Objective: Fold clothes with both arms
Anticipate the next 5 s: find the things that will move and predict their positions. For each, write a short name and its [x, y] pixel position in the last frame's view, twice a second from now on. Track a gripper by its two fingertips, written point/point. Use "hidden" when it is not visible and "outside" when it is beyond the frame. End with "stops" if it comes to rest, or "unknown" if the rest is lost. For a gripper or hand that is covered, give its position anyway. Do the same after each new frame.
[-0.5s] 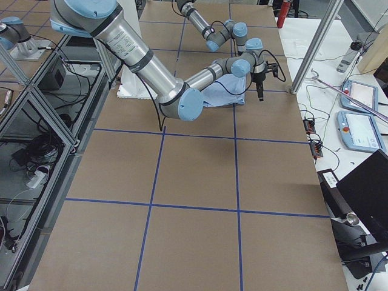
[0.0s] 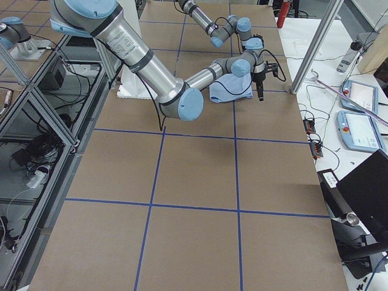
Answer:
robot's left gripper: [251, 66]/[251, 66] [251, 54]/[251, 59] [248, 29]/[246, 35] [239, 10]/[236, 15] outside/[220, 1] outside outside stops
robot's right gripper: [260, 91]/[261, 101] [260, 90]/[261, 101] [263, 101]/[268, 113] [254, 140]/[260, 156] [225, 179]/[228, 199] [211, 186]/[213, 207] stops

